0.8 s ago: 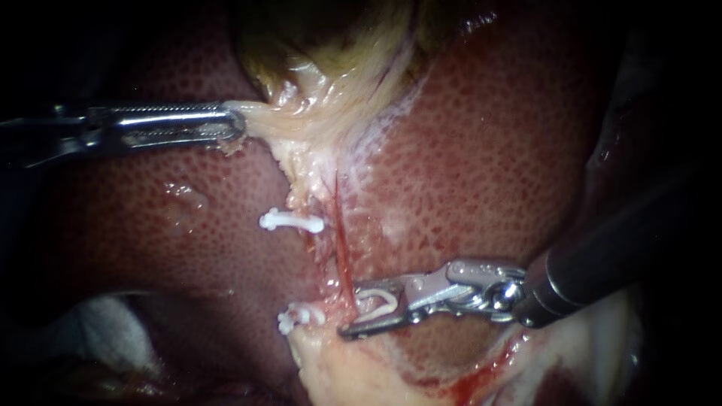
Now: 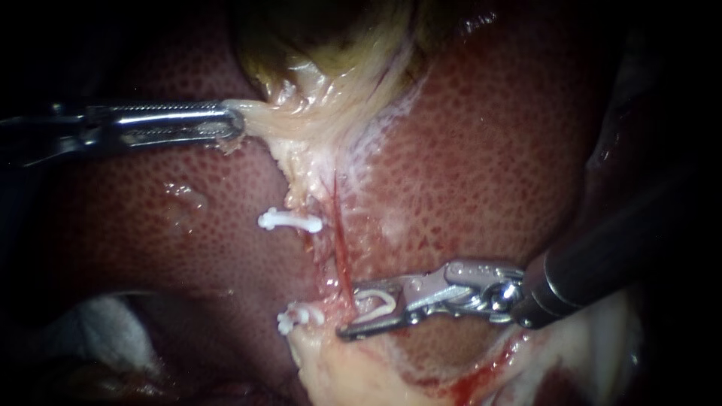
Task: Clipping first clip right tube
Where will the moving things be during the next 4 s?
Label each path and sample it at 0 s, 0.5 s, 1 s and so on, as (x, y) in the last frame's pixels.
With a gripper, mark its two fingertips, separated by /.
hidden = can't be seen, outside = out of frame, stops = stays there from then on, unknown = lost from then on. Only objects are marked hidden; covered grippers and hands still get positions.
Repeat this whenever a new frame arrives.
white surgical clip: (370, 308) (368, 295) (366, 282) (355, 285) (345, 297) (337, 304) stops
right gripper: (338, 335)/(345, 290) (336, 322)/(343, 278) (334, 309)/(341, 265) (322, 315)/(329, 271) (311, 327)/(316, 281) (305, 333)/(309, 290) (304, 331)/(306, 301) (302, 320)/(302, 307) (306, 319)/(306, 308)

